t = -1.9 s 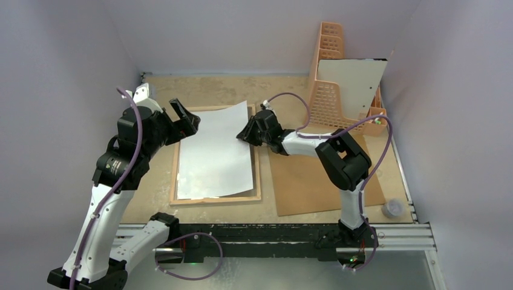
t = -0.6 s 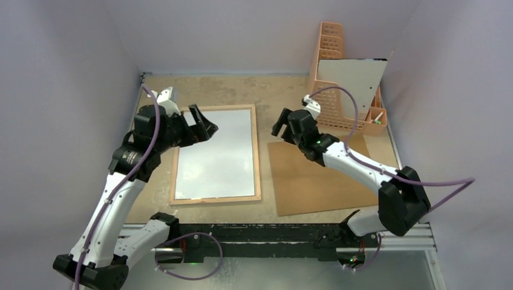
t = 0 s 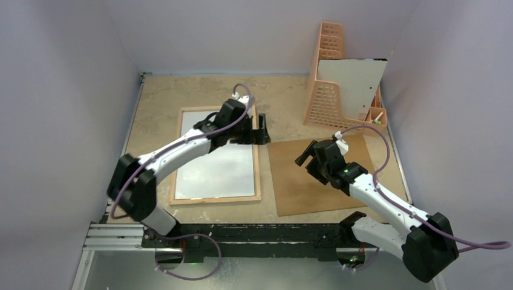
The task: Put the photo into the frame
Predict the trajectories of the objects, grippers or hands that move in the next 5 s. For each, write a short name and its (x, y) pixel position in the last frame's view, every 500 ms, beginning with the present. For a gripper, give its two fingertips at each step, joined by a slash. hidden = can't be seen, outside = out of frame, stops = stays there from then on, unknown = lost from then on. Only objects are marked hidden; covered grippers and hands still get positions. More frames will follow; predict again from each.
brown backing board: (323, 173) (323, 173) (323, 173) (323, 173) (323, 172) (321, 171) (319, 170) (315, 169) (311, 167) (309, 162) (308, 161)
robot's left gripper: (249, 139)/(271, 140) (271, 132)/(289, 137) (275, 136)/(290, 143) (278, 136)/(292, 144) (281, 138)/(292, 147) (281, 139)/(289, 146) (278, 136)/(287, 143) (268, 137)/(279, 143) (259, 138)/(273, 145) (238, 144)/(257, 147) (245, 138)/(263, 139)
robot's right gripper: (297, 161)/(313, 173) (290, 180)/(304, 193) (293, 196)/(309, 209) (296, 201)/(313, 214) (293, 197)/(306, 210) (289, 197)/(301, 210) (287, 198)/(300, 211) (283, 198)/(295, 211) (282, 199)/(294, 211) (280, 191)/(292, 203) (280, 189)/(291, 201)

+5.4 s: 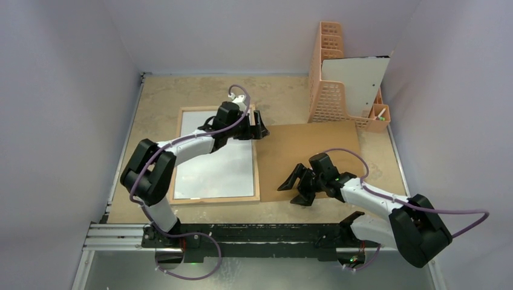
brown backing board: (308, 160) (310, 160) (313, 159) (322, 158) (324, 155) (312, 155) (300, 163) (289, 172) stops
robot's left gripper: (251, 133)/(268, 133) (258, 137)/(273, 135) (265, 141)/(275, 136) (273, 140)/(275, 139) (275, 138)/(276, 138) (265, 136)/(266, 135) (245, 146)/(246, 146) (233, 156)/(240, 154) (230, 170)/(241, 165) (240, 173)/(248, 169) (243, 175)/(246, 173)
robot's right gripper: (279, 189)/(291, 200) (279, 189)/(290, 200) (279, 187)/(290, 198) (279, 186)/(290, 197) (283, 185)/(294, 195) (288, 173)/(303, 181) (288, 157)/(305, 165) (287, 160)/(303, 167) (287, 163)/(303, 169) (283, 161)/(299, 167) (282, 159)/(296, 165)

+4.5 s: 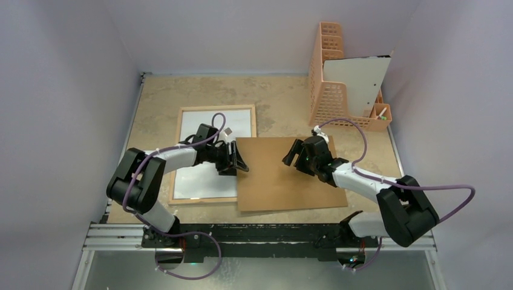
brown backing board: (289, 172) (290, 171) (290, 160) (283, 139) (272, 130) (261, 123) (261, 123) (260, 123) (267, 111) (275, 101) (278, 106)
robot's left gripper: (240, 173)/(248, 169) (244, 175)/(246, 173) (248, 154)/(249, 153) (245, 129)/(246, 129) (230, 112)/(232, 111) (233, 104)/(234, 104) (233, 103)/(234, 102) (233, 102)/(234, 101) (226, 98)/(238, 88) (218, 85)/(235, 78) (220, 105)/(238, 98)
robot's right gripper: (283, 161)/(298, 167) (282, 159)/(296, 165) (282, 148)/(297, 153) (277, 120)/(295, 117) (257, 143)/(276, 131) (248, 160)/(267, 144) (257, 164)/(276, 154) (271, 157)/(274, 156) (275, 150)/(275, 150) (288, 132)/(288, 132) (292, 107)/(292, 107)

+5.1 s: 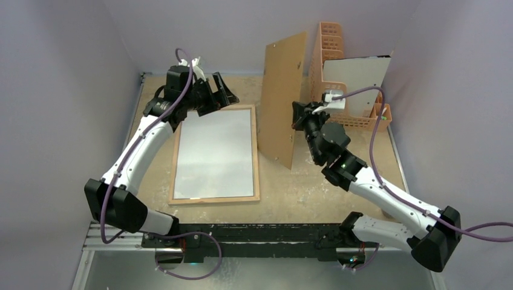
brown backing board: (281, 102) (283, 106) (284, 110) (279, 114) (276, 113) (276, 95) (268, 98) (261, 106) (261, 106) (262, 114) (264, 118)
robot's left gripper: (220, 107)/(238, 99) (223, 116)/(241, 108) (230, 117)/(246, 109) (235, 136)/(249, 126) (241, 131)/(248, 122) (235, 104)/(235, 102) (230, 91)/(229, 90) (233, 95)/(232, 94) (232, 93)/(231, 93) (194, 114)/(200, 102) (162, 147)/(178, 133)
robot's right gripper: (294, 102)/(294, 102) (298, 93)/(298, 93) (305, 91)/(305, 91) (306, 91)/(306, 91) (304, 89)/(304, 89) (320, 83)/(320, 83) (317, 95)/(317, 95) (307, 105)/(307, 106) (294, 115)/(294, 115) stops

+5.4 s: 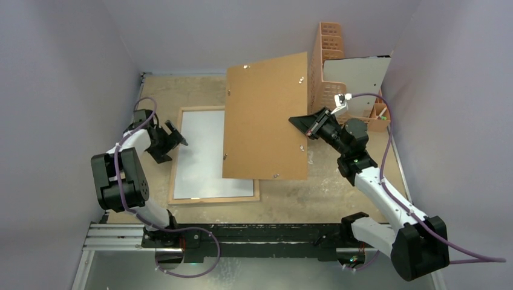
white photo sheet: (216, 153) (233, 151) (243, 151) (243, 151) (243, 151) (243, 151) (243, 151) (243, 151) (243, 151) (243, 151) hidden
brown backing board: (265, 119) (263, 122) (256, 130) (242, 142) (243, 136) (242, 142) (241, 143) (242, 143) (242, 144) (242, 146) (243, 149)
wooden picture frame: (216, 153) (233, 151) (243, 151) stops
robot's left gripper: (171, 158)/(186, 143) (196, 154)/(210, 142) (187, 156)/(203, 143) (173, 159)/(190, 146) (179, 158)/(195, 146) (181, 160)/(196, 148) (185, 161)/(199, 149) (192, 162)/(206, 150) (196, 164)/(209, 153) stops
robot's right gripper: (291, 118)/(291, 118) (286, 116)/(286, 116) (282, 121)/(282, 121) (264, 132)/(264, 132) (264, 130)/(264, 130) (261, 136)/(261, 136) (263, 136)/(263, 136) (263, 136)/(263, 136) (264, 139)/(264, 139) (263, 141)/(265, 143) (262, 145)/(270, 151)

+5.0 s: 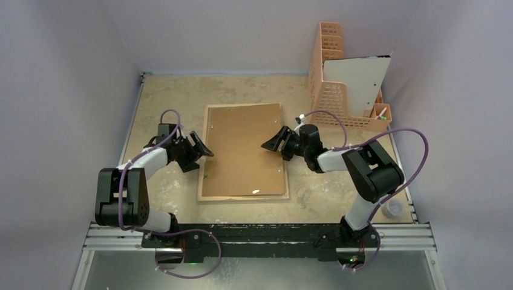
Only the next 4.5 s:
robot's left gripper: (200, 165)/(212, 154) (199, 165)/(212, 153) (199, 165)/(212, 153) (197, 163)/(210, 151) (196, 163)/(209, 151) (196, 164)/(210, 152) (200, 161)/(210, 153) (210, 163)/(213, 161) stops
robot's right gripper: (262, 145)/(270, 151) (262, 144)/(273, 149) (258, 144)/(271, 148) (258, 145)/(277, 148) (260, 139)/(280, 140) (270, 138)/(288, 139) (274, 152)/(292, 151) (269, 143)/(282, 144) (237, 165)/(243, 166) (217, 136)/(225, 139)

